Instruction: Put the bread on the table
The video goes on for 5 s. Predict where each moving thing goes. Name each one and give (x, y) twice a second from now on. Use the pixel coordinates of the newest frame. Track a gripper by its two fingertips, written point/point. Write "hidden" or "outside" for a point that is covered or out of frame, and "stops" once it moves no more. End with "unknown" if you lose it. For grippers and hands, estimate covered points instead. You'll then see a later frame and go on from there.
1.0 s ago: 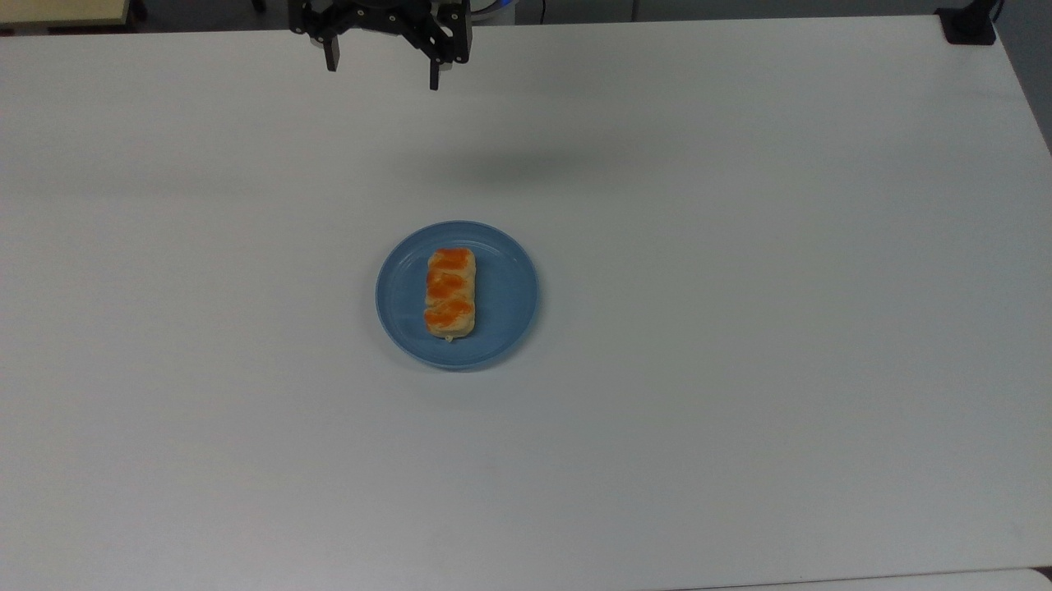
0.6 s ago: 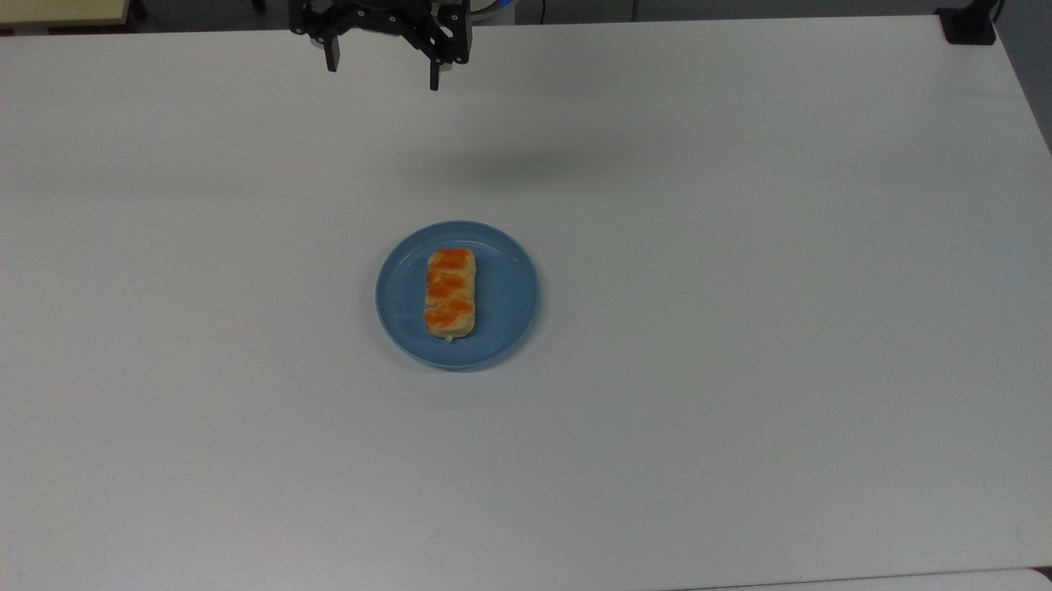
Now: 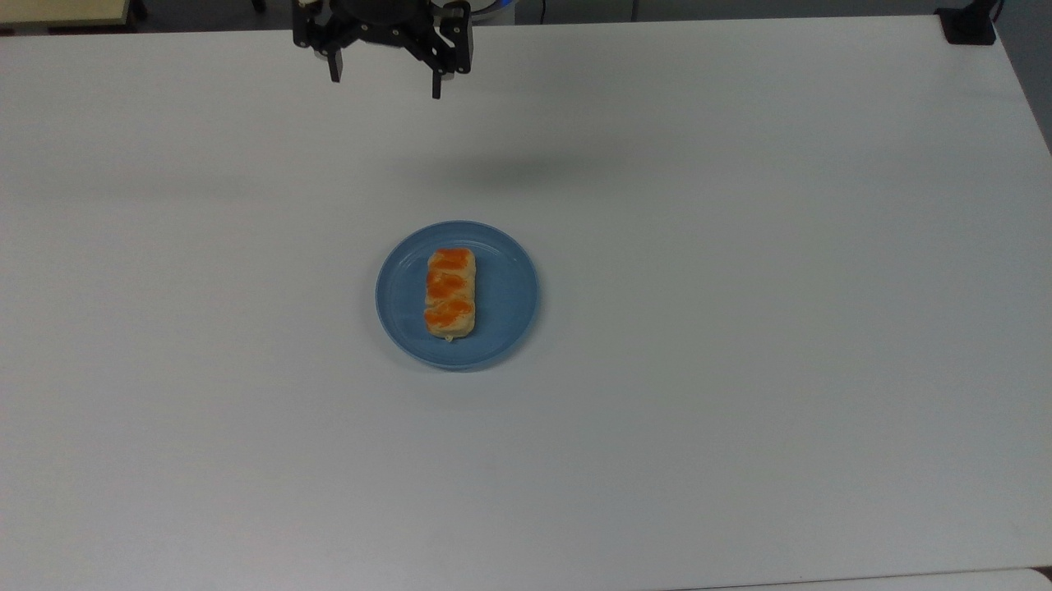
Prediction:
golden bread roll: (450, 294) (450, 294) (450, 294) (452, 294) (458, 293) (466, 280) (572, 272) (629, 265) (646, 263) stops
gripper: (343, 75)/(433, 90) (362, 156)/(446, 166) (393, 240)/(469, 247) (410, 281)/(481, 285) (440, 294)/(478, 296) (453, 280)/(475, 281) (559, 267)/(581, 268) (606, 252)/(657, 253) (585, 250)/(658, 253) (457, 179)/(540, 186) (345, 72)/(436, 84)

